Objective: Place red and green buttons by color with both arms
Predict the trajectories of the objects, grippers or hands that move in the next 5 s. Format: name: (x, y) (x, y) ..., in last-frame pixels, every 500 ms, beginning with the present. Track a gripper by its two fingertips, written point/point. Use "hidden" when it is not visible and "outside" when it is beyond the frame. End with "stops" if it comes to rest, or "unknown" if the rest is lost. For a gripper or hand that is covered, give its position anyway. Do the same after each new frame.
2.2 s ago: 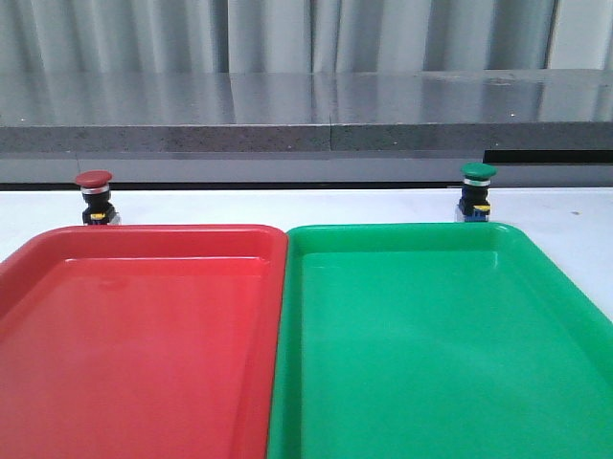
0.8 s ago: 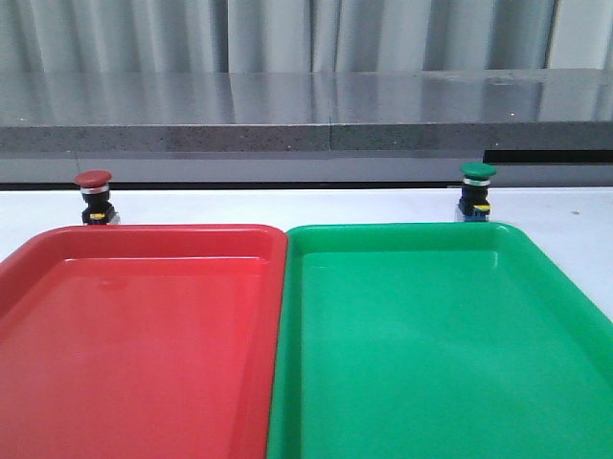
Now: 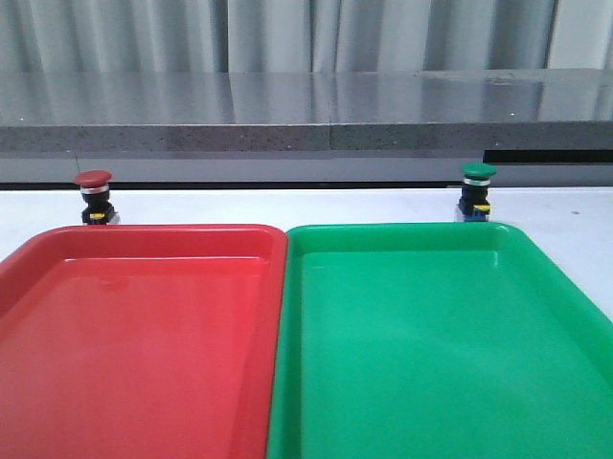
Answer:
red push button: (97, 202) (97, 202) (97, 202) (97, 202) (97, 202) (97, 202) (97, 202) (96, 184) (93, 139) (93, 129) (105, 166)
robot's left gripper: outside outside outside/(75, 71) (65, 147)/(128, 144) (80, 176)/(140, 174) (83, 175)/(139, 173) (87, 180)/(134, 178) (95, 191)/(125, 190) (91, 158)/(118, 157) (74, 92)/(106, 87) (118, 184)/(151, 178)

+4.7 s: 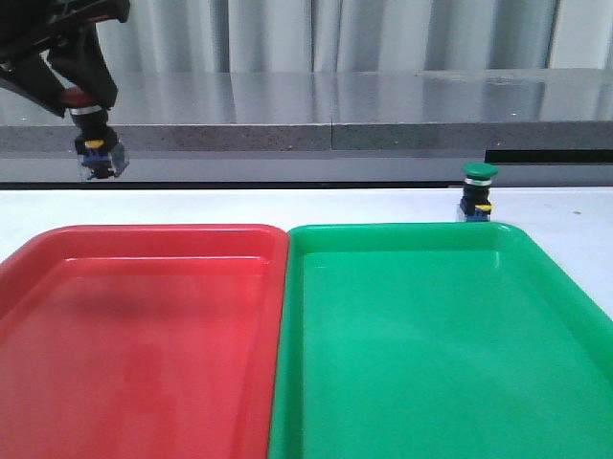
red push button: (94, 134) (112, 187) (131, 240) (141, 260) stops
robot's left gripper: (83, 113)/(116, 106) (123, 201)/(156, 194) (132, 249)/(165, 243) (120, 255)/(178, 244) (115, 191)/(182, 177) outside/(1, 26) outside outside outside outside outside

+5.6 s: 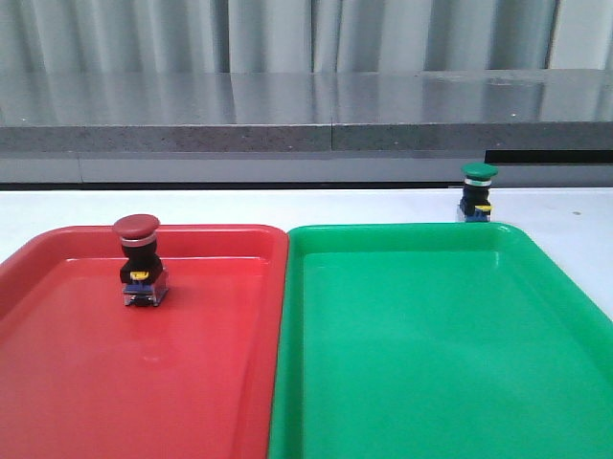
robot's right gripper: outside outside outside outside outside outside outside (480, 95)/(541, 99) (449, 150)/(503, 152) (453, 178)/(505, 179) (456, 176)/(498, 178)

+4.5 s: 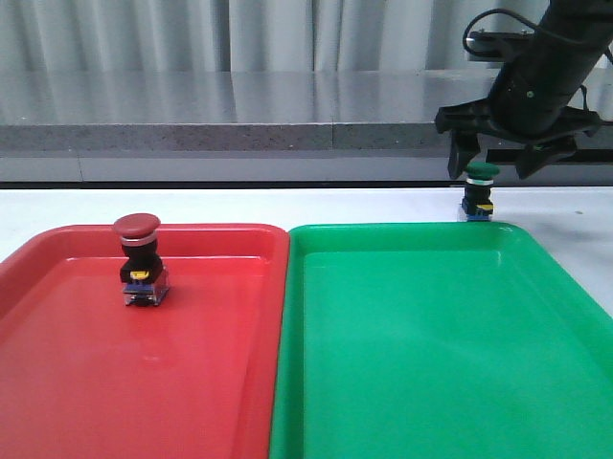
green push button: (476, 195) (476, 195) (479, 172) (475, 127) (459, 140) (431, 204) (425, 238) stops
robot's right gripper: (453, 178)/(505, 179) (456, 176)/(498, 178) (461, 168)/(492, 170) (448, 82)/(481, 84) (432, 118)/(471, 117) (405, 174)/(444, 174) (397, 216)/(435, 215) (383, 223)/(440, 220) (391, 156)/(457, 153) outside outside

